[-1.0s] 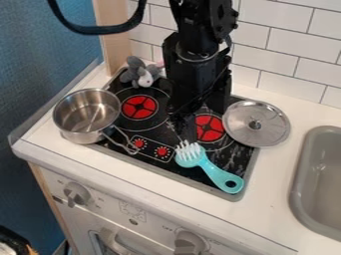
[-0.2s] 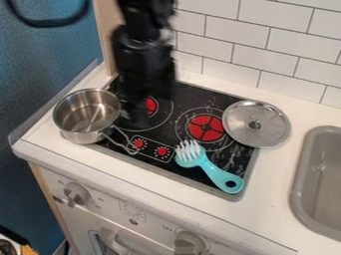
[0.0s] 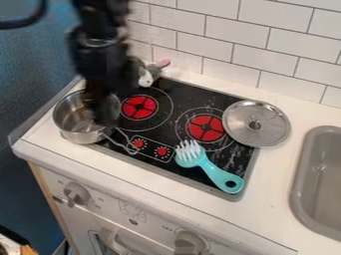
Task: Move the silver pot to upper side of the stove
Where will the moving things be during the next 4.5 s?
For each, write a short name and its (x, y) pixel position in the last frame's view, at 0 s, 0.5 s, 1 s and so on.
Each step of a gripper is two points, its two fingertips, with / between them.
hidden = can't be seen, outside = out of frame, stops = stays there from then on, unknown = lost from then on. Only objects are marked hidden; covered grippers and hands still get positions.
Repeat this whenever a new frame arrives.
silver pot: (89, 117) (89, 117) (89, 116) (89, 116) (100, 110) (151, 93) (195, 92) (212, 94) (216, 91) (216, 90)
silver pot lid: (256, 123) (256, 123) (256, 123) (256, 123) (256, 123) (256, 123) (256, 123) (256, 123) (247, 126) (243, 127)
black robot gripper: (107, 126)/(128, 96) (67, 138)/(84, 110) (70, 151)/(82, 129) (81, 148)/(86, 136) (88, 136)/(92, 128) (127, 120)/(132, 113) (169, 116)/(175, 110) (188, 114)/(194, 108) (192, 114)/(200, 106) (183, 121)/(203, 101)

